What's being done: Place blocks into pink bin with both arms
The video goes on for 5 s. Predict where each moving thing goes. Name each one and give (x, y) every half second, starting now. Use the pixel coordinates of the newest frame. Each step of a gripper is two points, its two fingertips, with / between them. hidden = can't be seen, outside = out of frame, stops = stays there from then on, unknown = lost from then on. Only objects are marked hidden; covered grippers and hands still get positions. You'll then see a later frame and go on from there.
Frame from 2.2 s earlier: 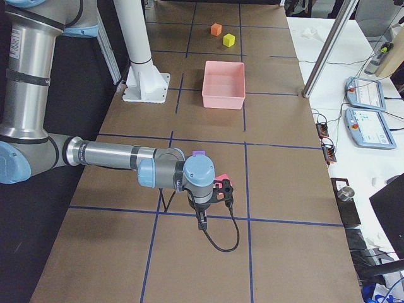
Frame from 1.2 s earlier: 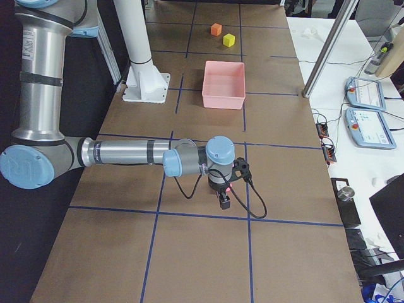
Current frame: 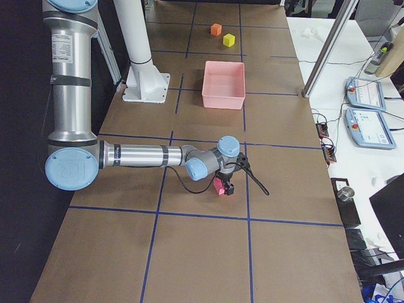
red block: (221, 185) (224, 180) (232, 160) (232, 124) (223, 97) (216, 80) (216, 87) stops
robot's left gripper: outside outside outside outside outside outside/(223, 1) (231, 13)/(225, 17) (231, 25)/(226, 29) (231, 35)/(225, 40) (229, 39)/(223, 44) (228, 42)/(225, 45)
robot's right gripper: (217, 176)/(226, 192) (220, 180)/(226, 190) (230, 159)/(235, 169) (237, 112)/(238, 121) (227, 84)/(227, 92) (214, 75)/(213, 83) (215, 72)/(213, 82) (218, 76)/(218, 88) (219, 79)/(220, 91) stops

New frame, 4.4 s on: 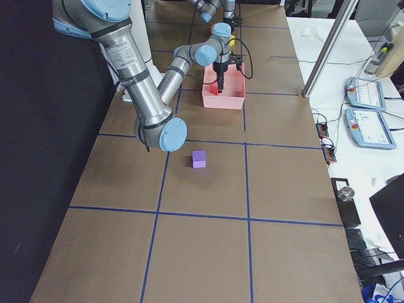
purple block: (199, 159) (199, 159) (199, 159) (199, 159) (199, 159) (199, 159) (199, 159) (200, 157) (202, 148) (205, 139) (212, 116)
yellow block: (229, 40) (232, 39) (235, 38) (230, 43) (225, 48) (220, 58) (215, 69) (211, 77) stops
robot's left gripper: (229, 39)/(223, 43) (228, 42)/(224, 45) (232, 40)/(230, 43) (234, 36)/(233, 39) (225, 47)/(224, 51) (220, 50)/(219, 57) (220, 50)/(219, 57) (220, 50)/(219, 57) (220, 50)/(219, 57) (223, 44)/(219, 51) (229, 30)/(223, 36)
robot's right gripper: (219, 80)/(220, 92) (219, 81)/(220, 93) (219, 83)/(222, 95) (219, 97)/(224, 109) (212, 117)/(218, 130) (204, 135)/(209, 150) (202, 142)/(204, 157) (197, 151)/(198, 165) (194, 153)/(195, 162) (200, 135)/(201, 144) (210, 110)/(210, 119)

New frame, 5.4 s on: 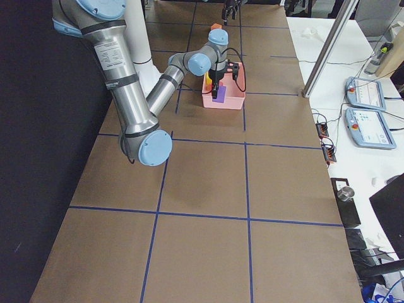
orange block: (216, 30) hidden hidden hidden hidden hidden hidden hidden hidden hidden (225, 30)
robot's left gripper: (232, 19)/(225, 24) (232, 15)/(225, 20) (232, 15)/(225, 20) (229, 16)/(222, 21) (226, 20)/(219, 25) (220, 20)/(214, 25) (218, 21)/(213, 25) (216, 24)/(212, 28) (215, 27)/(210, 32) (218, 30)/(214, 34) (225, 30)/(222, 33)
robot's right gripper: (215, 87)/(214, 95) (215, 72)/(213, 78) (214, 69)/(211, 77) (219, 71)/(217, 81) (220, 76)/(219, 87) (220, 78)/(219, 89) stops

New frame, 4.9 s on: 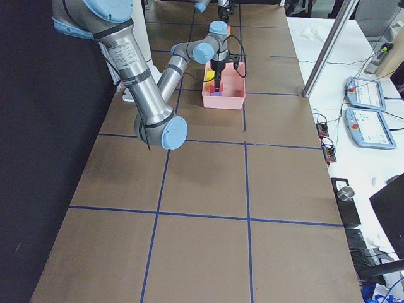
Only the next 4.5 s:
orange block: (225, 30) hidden hidden hidden hidden (223, 75) stops
robot's left gripper: (223, 31)/(220, 34) (232, 30)/(230, 33) (226, 44)/(226, 49) (226, 52)/(226, 60) (229, 40)/(227, 47) (237, 20)/(232, 26) (234, 3)/(230, 8) outside outside outside
robot's right gripper: (218, 80)/(217, 91) (218, 80)/(217, 91) (218, 80)/(218, 91) (222, 82)/(223, 94) (227, 97)/(231, 109) (231, 125)/(239, 140) (222, 159)/(230, 177) (203, 181)/(206, 202) (200, 183)/(202, 205) (199, 184)/(202, 206)

